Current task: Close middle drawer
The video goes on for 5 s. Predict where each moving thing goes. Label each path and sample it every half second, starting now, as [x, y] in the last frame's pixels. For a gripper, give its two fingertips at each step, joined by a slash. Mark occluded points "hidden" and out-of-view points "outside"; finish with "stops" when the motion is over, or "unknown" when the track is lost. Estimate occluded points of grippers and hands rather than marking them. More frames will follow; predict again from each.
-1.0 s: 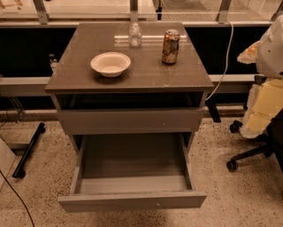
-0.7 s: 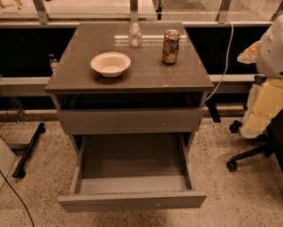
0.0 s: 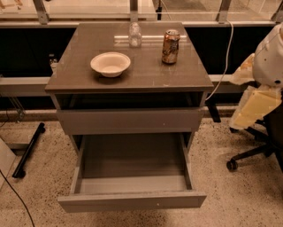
robot gripper with yellow fingers: [230, 80]/[233, 126] [222, 110]/[223, 128] [216, 120]/[217, 128] [215, 126]/[215, 135] [209, 142]/[208, 150] [203, 159]/[202, 166] [200, 169]/[199, 176] [197, 180]/[196, 185] [194, 188]/[194, 192] [191, 198]/[191, 201] [188, 205]/[187, 209]

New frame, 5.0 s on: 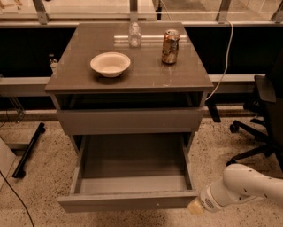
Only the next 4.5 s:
grey wooden drawer: [133, 171] [133, 168] [132, 164] [132, 161] [132, 156] [133, 151] [132, 149] [132, 146] [133, 141] [133, 137]
robot gripper with yellow fingers: [188, 205]/[187, 209] [187, 202]/[187, 205] [183, 196]/[183, 199] [178, 190]/[178, 194] [175, 186]/[174, 189] [172, 181]/[171, 184] [169, 175]/[168, 178] [166, 169]/[166, 172] [165, 163]/[165, 166] [174, 154]/[158, 175]

